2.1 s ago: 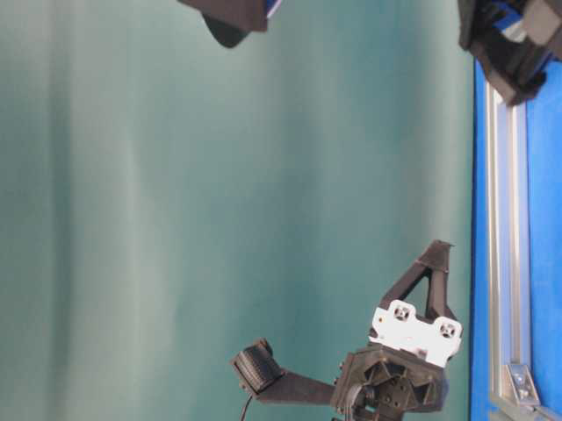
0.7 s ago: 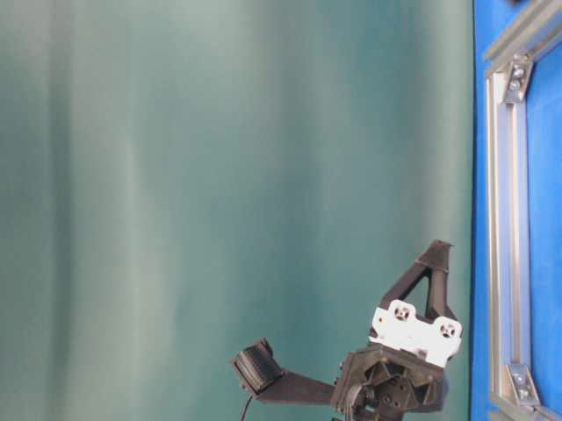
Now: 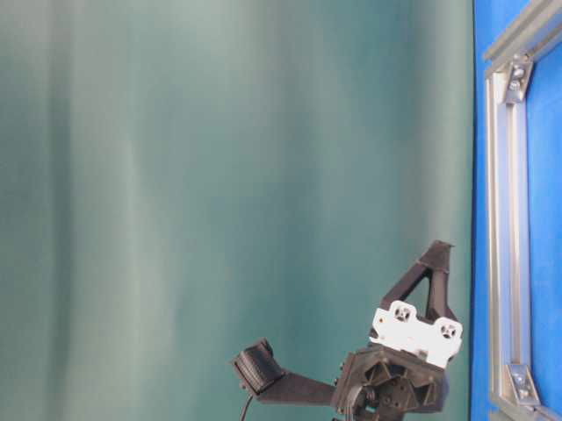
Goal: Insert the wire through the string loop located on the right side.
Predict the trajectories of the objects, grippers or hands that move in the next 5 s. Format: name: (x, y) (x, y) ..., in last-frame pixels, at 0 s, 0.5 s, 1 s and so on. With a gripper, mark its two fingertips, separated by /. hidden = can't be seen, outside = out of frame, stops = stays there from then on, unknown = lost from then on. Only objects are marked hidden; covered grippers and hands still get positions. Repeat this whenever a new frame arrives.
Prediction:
left gripper: (445, 242)/(445, 242) (445, 242)/(445, 242) (445, 242)/(445, 242) (445, 242)/(445, 242) (445, 242)/(445, 242) (445, 242)/(445, 242) (445, 242)/(445, 242) (445, 242)/(445, 242) (444, 241)/(444, 241) (444, 241)/(444, 241) (462, 230)/(460, 230)

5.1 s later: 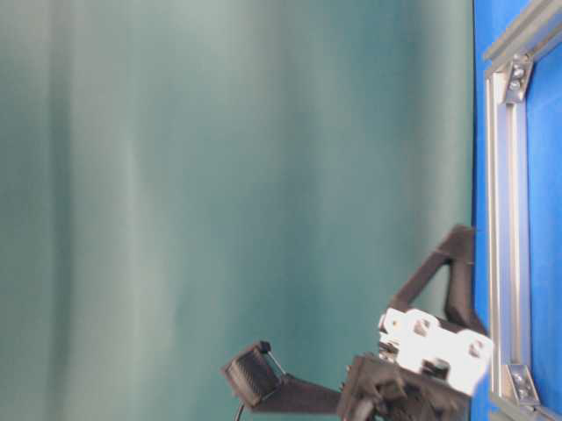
left gripper: (467, 227)/(465, 227) (544, 224)/(541, 225) (536, 126)/(533, 126) (506, 3)/(503, 3) outside outside outside outside outside outside outside

